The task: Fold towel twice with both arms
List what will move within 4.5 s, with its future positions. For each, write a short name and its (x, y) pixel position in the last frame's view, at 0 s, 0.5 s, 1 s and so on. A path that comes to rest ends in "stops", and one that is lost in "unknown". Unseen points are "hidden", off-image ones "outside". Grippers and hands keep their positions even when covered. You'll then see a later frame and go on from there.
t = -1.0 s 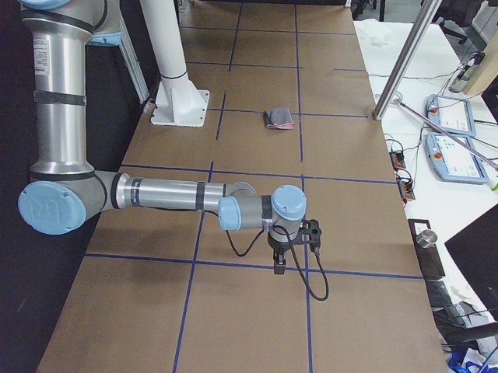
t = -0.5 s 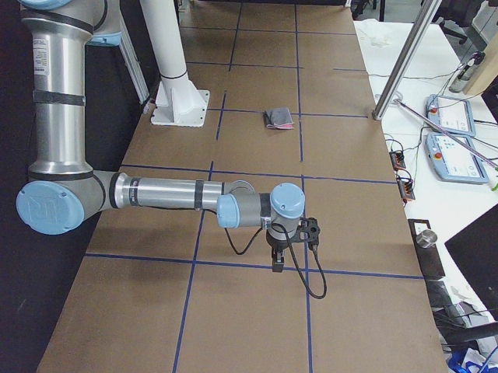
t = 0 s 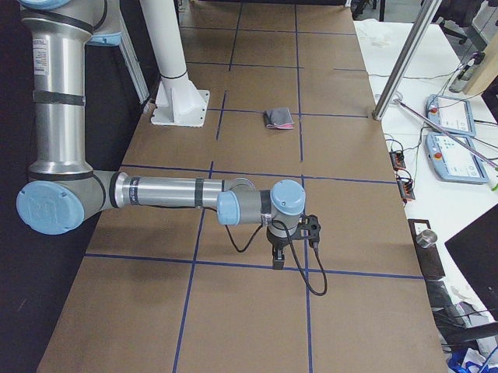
long reacher grabber tool: (447, 134) (447, 134) (447, 134) (447, 134) hidden hidden hidden (395, 135) (423, 143) (442, 148)

